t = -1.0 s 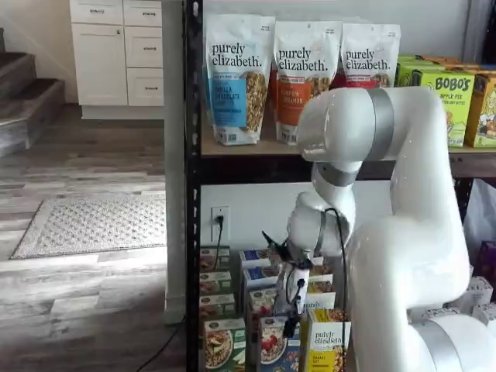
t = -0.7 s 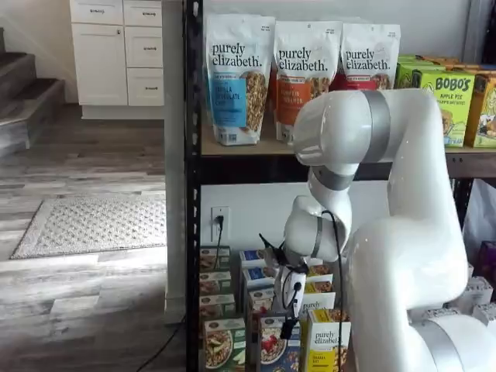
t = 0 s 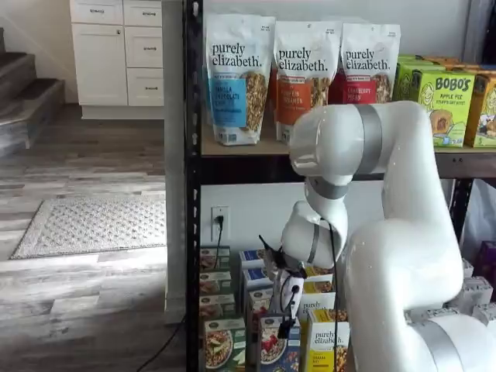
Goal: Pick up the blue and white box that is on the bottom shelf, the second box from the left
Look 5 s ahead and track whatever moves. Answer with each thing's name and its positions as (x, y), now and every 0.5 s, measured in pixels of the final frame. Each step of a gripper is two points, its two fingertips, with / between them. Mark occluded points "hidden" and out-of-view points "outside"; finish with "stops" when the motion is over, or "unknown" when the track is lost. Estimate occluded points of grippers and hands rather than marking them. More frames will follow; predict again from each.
robot gripper: (283, 338)/(283, 318) (283, 339)/(283, 319) (284, 339)/(283, 319) (284, 342)/(283, 321) (284, 344)/(283, 323) (283, 345)/(282, 325) (283, 346)/(282, 328) (281, 346)/(282, 334) (279, 346)/(282, 337) (280, 349)/(283, 340) (280, 353)/(284, 344)

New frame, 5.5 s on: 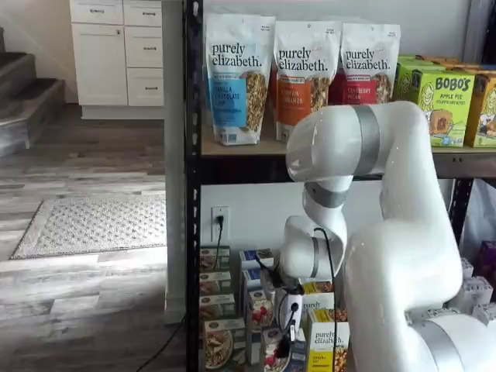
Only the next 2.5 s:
blue and white oatmeal box: (283, 361) (287, 368) (291, 367) (296, 356) (302, 345) (304, 337)
robot gripper: (281, 356)/(285, 347) (287, 366)/(290, 356) (292, 365)/(294, 356) (296, 352)/(299, 343) (302, 338)/(304, 330) (304, 324)/(307, 317)

